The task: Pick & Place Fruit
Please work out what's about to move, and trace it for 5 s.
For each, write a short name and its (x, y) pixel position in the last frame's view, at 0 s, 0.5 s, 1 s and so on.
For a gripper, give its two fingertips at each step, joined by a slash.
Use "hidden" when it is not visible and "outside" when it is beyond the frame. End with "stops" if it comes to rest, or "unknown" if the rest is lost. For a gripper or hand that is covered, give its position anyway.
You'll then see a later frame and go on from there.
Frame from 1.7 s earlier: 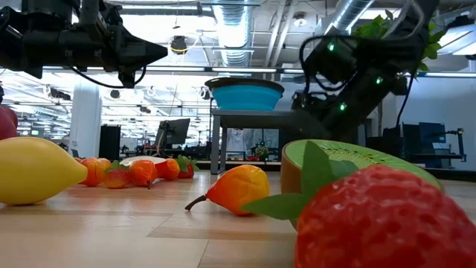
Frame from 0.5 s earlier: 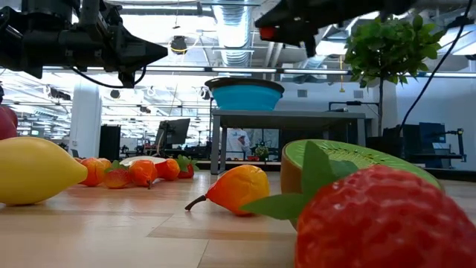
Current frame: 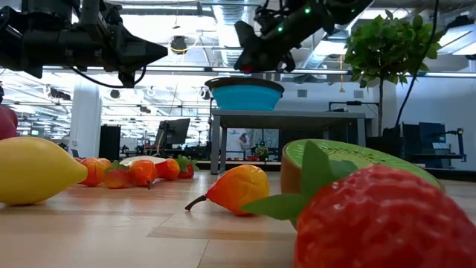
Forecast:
robot's right gripper: (236, 67)/(243, 71) (246, 67)/(254, 69) (243, 67)/(258, 71) (238, 51)/(251, 57) (263, 67)/(264, 67) (327, 86)/(327, 86) (377, 104)/(377, 104) (370, 126)/(370, 126) (364, 106)/(354, 114) (376, 101)/(346, 118) (376, 102)/(345, 118)

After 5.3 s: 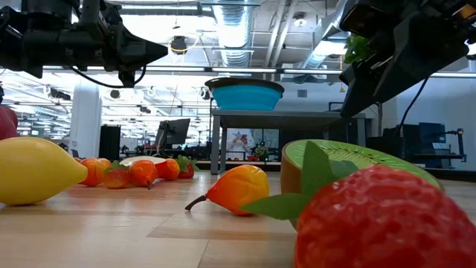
small orange pear: hidden hidden hidden hidden hidden hidden hidden (346, 91) (301, 40) (277, 17) (274, 19)
robot's right gripper: (376, 101)/(345, 118) (358, 91)/(333, 110) (359, 92)/(333, 111) (384, 167)/(349, 173) (378, 191)/(344, 191) (370, 192)/(348, 192) (378, 161)/(368, 164) (355, 93)/(348, 102) (298, 24)/(295, 37) (266, 22)/(268, 30) (269, 21)/(273, 28)

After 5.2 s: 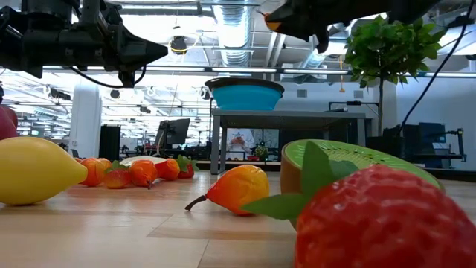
small orange pear: (275, 21) (245, 39) (238, 55) (246, 68) hidden hidden hidden hidden hidden hidden hidden
robot's right gripper: (267, 21)/(270, 28) (233, 36)/(239, 40) (231, 57)/(237, 59) (240, 71)/(248, 73) (239, 70)/(254, 73) (242, 65)/(251, 67) (245, 62)/(245, 62) (241, 53)/(241, 53) (259, 48)/(259, 48) (303, 12)/(303, 12) (312, 9)/(312, 9)

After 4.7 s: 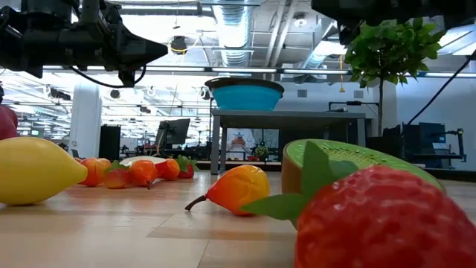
robot's left gripper: (169, 50)/(168, 50) (169, 50)/(168, 50) (168, 49)/(168, 49) (168, 49)/(168, 49) (158, 30)/(158, 30) (148, 21)/(148, 21) (174, 5)/(174, 5) (180, 34)/(180, 34) (178, 94)/(178, 94) (178, 122)/(178, 122) (180, 137)/(180, 137)
robot's right gripper: (312, 7)/(312, 7) (311, 9)/(311, 9) (312, 8)/(312, 8) (312, 10)/(312, 10) (313, 11)/(313, 11) (313, 11)/(313, 11) (313, 11)/(313, 11) (313, 12)/(313, 12) (312, 13)/(312, 13) (310, 18)/(310, 18) (311, 32)/(311, 32)

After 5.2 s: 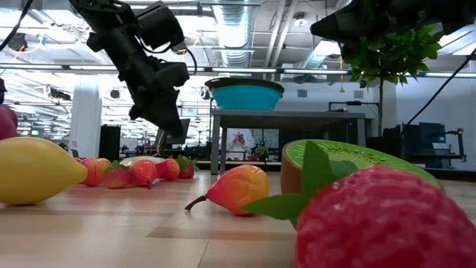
robot's left gripper: (179, 138)/(181, 136) (173, 141)/(188, 132) (164, 151)/(182, 141) (158, 163)/(175, 154) (171, 164)/(186, 154) (173, 174)/(188, 165) (174, 174)/(189, 165) (184, 146)/(197, 132) (178, 154)/(184, 149) (173, 141)/(176, 138) (163, 148)/(161, 149)

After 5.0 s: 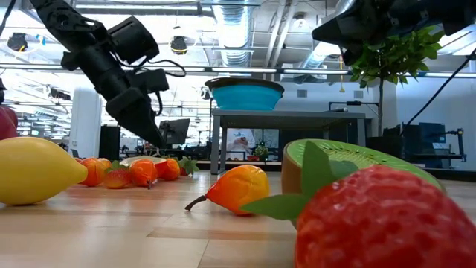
red strawberry: hidden hidden hidden hidden hidden hidden (174, 139) (176, 92) (181, 45) (200, 26) (229, 40)
robot's left gripper: (163, 148)/(161, 149) (155, 167)/(151, 171) (169, 175)/(165, 179) (168, 176)/(166, 179) (168, 176)/(167, 178) (168, 176)/(168, 177) (175, 158)/(175, 158) (184, 92)/(186, 89) (186, 45)/(190, 38) (208, 27)/(213, 21) (236, 42)/(242, 38)

